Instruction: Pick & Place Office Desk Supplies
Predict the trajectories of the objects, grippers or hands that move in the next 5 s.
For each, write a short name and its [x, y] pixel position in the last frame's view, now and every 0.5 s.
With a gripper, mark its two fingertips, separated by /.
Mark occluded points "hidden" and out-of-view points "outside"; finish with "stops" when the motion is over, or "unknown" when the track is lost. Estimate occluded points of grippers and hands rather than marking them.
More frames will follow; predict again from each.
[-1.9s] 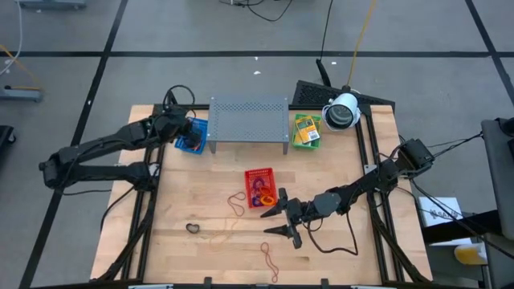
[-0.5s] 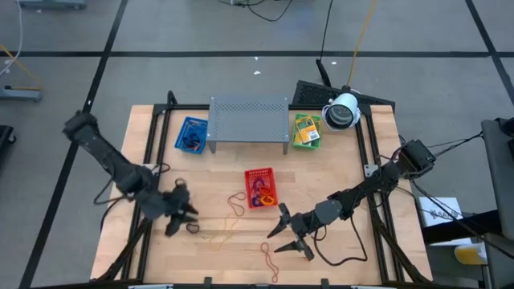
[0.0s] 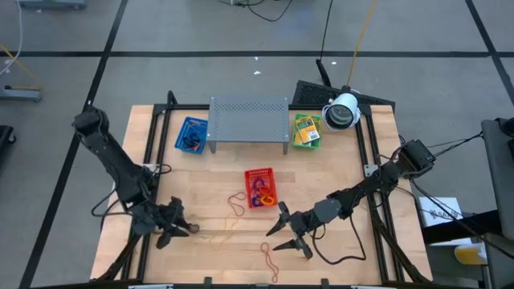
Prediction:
black hair tie: [193, 228] [193, 228] [193, 228] [193, 228] [193, 228] [193, 228] [192, 229] [207, 224] [198, 169] [181, 131] [178, 125]
robot's left gripper: [190, 230]/[188, 237] [190, 227]/[189, 235] [190, 222]/[189, 229] [188, 223]/[187, 231] [187, 222]/[187, 229] [188, 221]/[188, 228] [190, 225]/[191, 230] [206, 227]/[206, 227] [207, 173]/[207, 173] [180, 132]/[180, 132] [177, 120]/[177, 120]
robot's right gripper: [273, 249]/[267, 237] [272, 248]/[266, 235] [272, 248]/[266, 235] [272, 248]/[266, 235] [272, 248]/[267, 235] [272, 248]/[267, 235] [272, 248]/[267, 235] [271, 247]/[266, 234] [269, 242]/[264, 229] [263, 231]/[260, 218] [263, 229]/[259, 216]

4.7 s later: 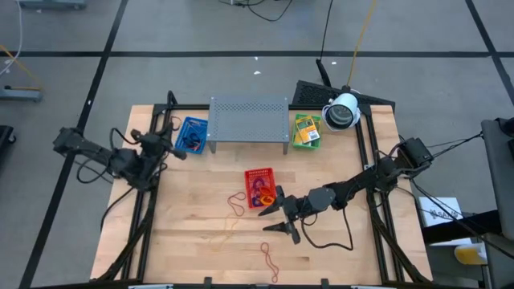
black hair tie: [174, 124] [181, 127] [188, 129] [191, 133] [192, 136] stops
robot's left gripper: [174, 124]/[174, 124] [183, 121]/[183, 121] [186, 125]/[187, 125] [184, 125]/[187, 126] [190, 131]/[197, 135] [205, 184]/[205, 189] [207, 223]/[202, 231] [220, 234]/[218, 243] [229, 244]/[227, 253] [231, 241]/[229, 250] [237, 231]/[236, 240]
robot's right gripper: [263, 229]/[259, 216] [263, 229]/[259, 217] [263, 229]/[259, 217] [263, 229]/[260, 217] [263, 230]/[260, 217] [269, 240]/[263, 228] [281, 260]/[275, 247] [284, 272]/[278, 259] [279, 264]/[274, 252] [275, 251]/[272, 239] [270, 254]/[267, 243]

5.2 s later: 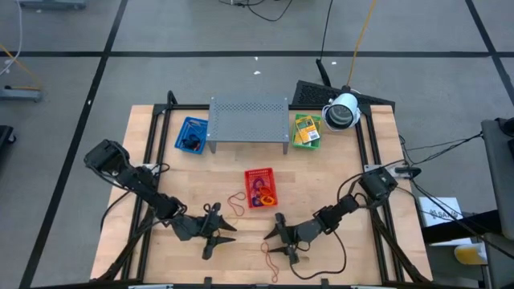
red rubber band: [269, 262] [271, 263] [270, 263] [268, 264] [268, 257] [267, 244] [266, 229] [264, 217] [264, 216] [262, 215] [260, 217]
robot's left gripper: [237, 231]/[236, 240] [237, 233]/[235, 242] [237, 233]/[235, 242] [236, 234]/[235, 243] [236, 234]/[235, 243] [236, 233]/[235, 242] [244, 213]/[245, 221] [254, 207]/[254, 215] [260, 209]/[260, 218] [260, 213]/[260, 214] [260, 214]/[260, 214]
robot's right gripper: [269, 251]/[265, 240] [268, 255]/[263, 245] [269, 253]/[265, 244] [271, 244]/[271, 244] [264, 242]/[264, 242] [260, 220]/[260, 220] [257, 208]/[257, 208] stops

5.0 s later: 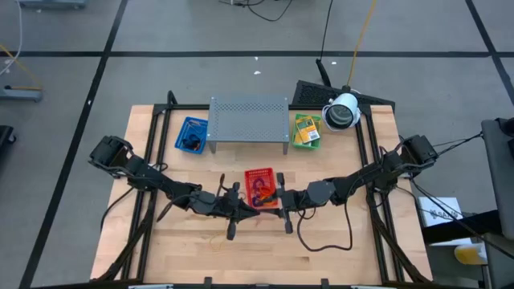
red rubber band: [259, 217] [263, 204] [230, 164] [191, 126] [186, 124] [186, 124] hidden hidden hidden hidden hidden
robot's left gripper: [260, 214]/[260, 214] [258, 198]/[258, 198] [231, 160]/[231, 160] [188, 125]/[188, 125] [183, 113]/[183, 113] [181, 114]/[184, 115] [180, 119]/[189, 123] [201, 147]/[206, 154] [195, 149]/[199, 156] [190, 141]/[197, 144] [192, 139]/[198, 141]
robot's right gripper: [257, 210]/[256, 205] [257, 213]/[256, 201] [259, 220]/[257, 207] [259, 220]/[257, 208] [259, 219]/[257, 208] [260, 220]/[258, 209] [260, 220]/[258, 209] [260, 219]/[258, 208] [260, 217]/[258, 206] stops

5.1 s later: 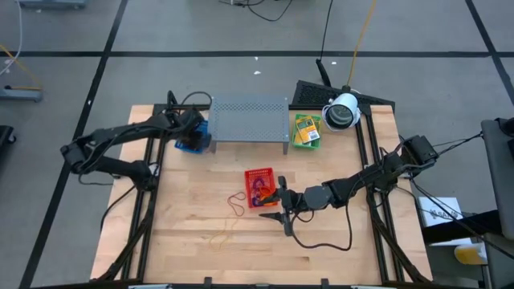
robot's right gripper: [259, 214]/[258, 204] [259, 214]/[259, 204] [259, 214]/[259, 204] [259, 213]/[258, 203] [259, 213]/[258, 203] [259, 214]/[258, 204] [260, 218]/[259, 208] [262, 225]/[260, 215] stops

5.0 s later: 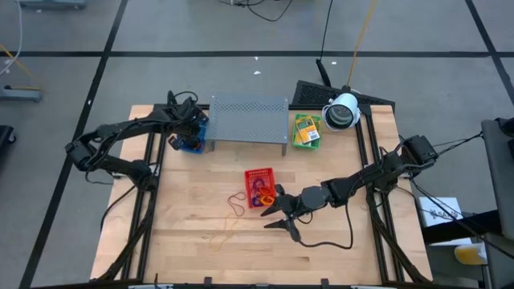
robot's left gripper: [196, 133]/[197, 132] [193, 129]/[194, 129] [193, 113]/[193, 113] [206, 141]/[206, 141] [205, 176]/[205, 177] [217, 215]/[217, 216] [222, 216]/[225, 220] [224, 217]/[228, 223] [227, 219]/[230, 227] stops
robot's right gripper: [264, 227]/[261, 217] [265, 226]/[262, 217] [264, 221]/[262, 212] [263, 213]/[263, 203] [262, 201]/[262, 191] [263, 205]/[262, 195] stops

